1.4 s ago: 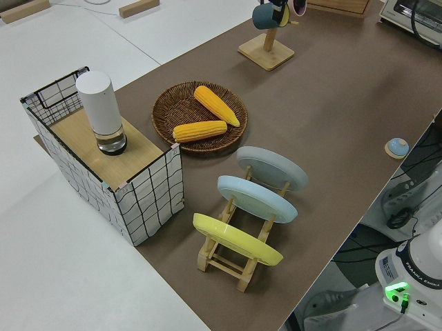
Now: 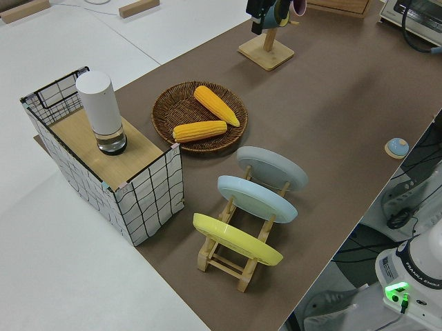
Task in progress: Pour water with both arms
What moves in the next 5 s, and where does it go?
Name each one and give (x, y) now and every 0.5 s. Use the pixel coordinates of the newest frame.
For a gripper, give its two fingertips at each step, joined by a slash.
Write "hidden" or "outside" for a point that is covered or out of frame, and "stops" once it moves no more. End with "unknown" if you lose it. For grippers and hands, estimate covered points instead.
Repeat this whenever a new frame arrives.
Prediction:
white and clear water bottle: (102, 114) (102, 114) (102, 114) (102, 114) (102, 114) (101, 113) (99, 111) (98, 106) (96, 87) (114, 56) (159, 42)
pink mug: (295, 3) (295, 3) (295, 3) (295, 3) (295, 3) hidden hidden hidden hidden (343, 8) (341, 25)
robot's left gripper: (262, 36)/(235, 51) (215, 80)/(179, 100) (173, 104)/(131, 125) (135, 104)/(97, 129) (125, 100)/(87, 122) (116, 102)/(79, 125) (114, 112)/(91, 128) (111, 107)/(88, 124) (112, 86)/(88, 105) (129, 60)/(107, 78) (173, 39)/(154, 56)
robot's right gripper: outside outside/(336, 4) outside/(309, 4) outside outside outside outside outside outside outside (349, 18)/(348, 19)

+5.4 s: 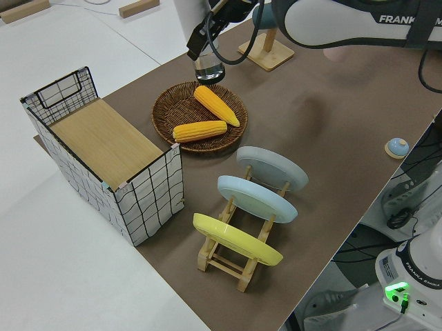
white and clear water bottle: (199, 34) (264, 53) (283, 62) (288, 64) (291, 65) (295, 66) (311, 74) (327, 82) (330, 85) (334, 89) (336, 92)
pink mug: (338, 43) (320, 75) (317, 86) (311, 90) (304, 93) (298, 97) stops
robot's left gripper: (223, 42)/(208, 58) (274, 59)/(263, 73) (293, 70)/(283, 82) (296, 71)/(286, 84) (298, 70)/(288, 83) (302, 70)/(292, 83) (320, 78)/(309, 90) (335, 88)/(324, 98) (343, 91)/(331, 101) (343, 96)/(332, 106) (343, 94)/(331, 104)
robot's right gripper: (348, 41)/(347, 42) (331, 70)/(330, 70) (323, 81)/(322, 82) (315, 87)/(314, 88) (320, 85)/(308, 86) (332, 69)/(315, 70) (367, 16)/(350, 16) outside outside outside outside

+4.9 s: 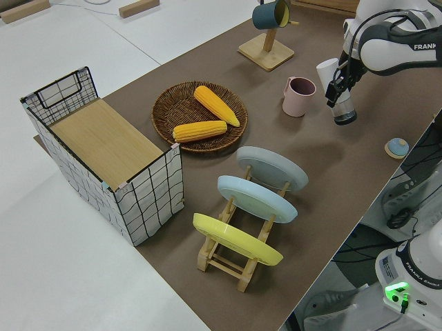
white and clear water bottle: (336, 92) (334, 91) (332, 90) (331, 89) (329, 87) (330, 86) stops

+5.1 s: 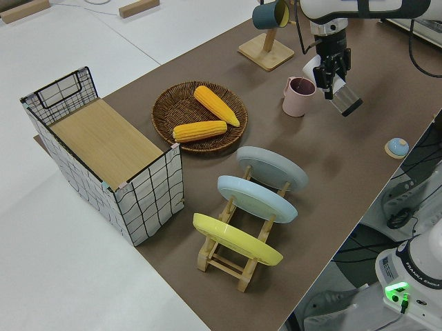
white and clear water bottle: (332, 84) (334, 84) (335, 82) (335, 81) (335, 79) (335, 83) (335, 86) (334, 87) (332, 88) (314, 81) (286, 69)
robot's left gripper: (341, 89)/(330, 98) (343, 89)/(332, 98) (345, 87)/(334, 96) (345, 85)/(334, 94) (343, 85)/(332, 94) (344, 92)/(333, 101) (341, 91)/(331, 100) (341, 93)/(332, 104) (335, 91)/(327, 102) (329, 95)/(321, 106) (293, 82)/(286, 95)

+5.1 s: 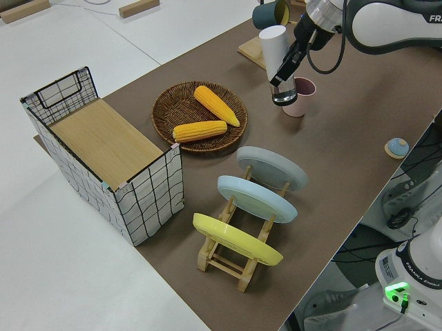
white and clear water bottle: (278, 66) (221, 73) (163, 81) (117, 90) (98, 101) (97, 109) (96, 117) (97, 120) stops
robot's left gripper: (282, 71)/(276, 84) (221, 45)/(209, 59) (169, 61)/(150, 78) (131, 94)/(108, 113) (108, 107)/(84, 125) (110, 116)/(87, 133) (113, 116)/(84, 137) (118, 114)/(85, 139) (135, 114)/(101, 139) (149, 109)/(112, 134) (179, 80)/(147, 107)

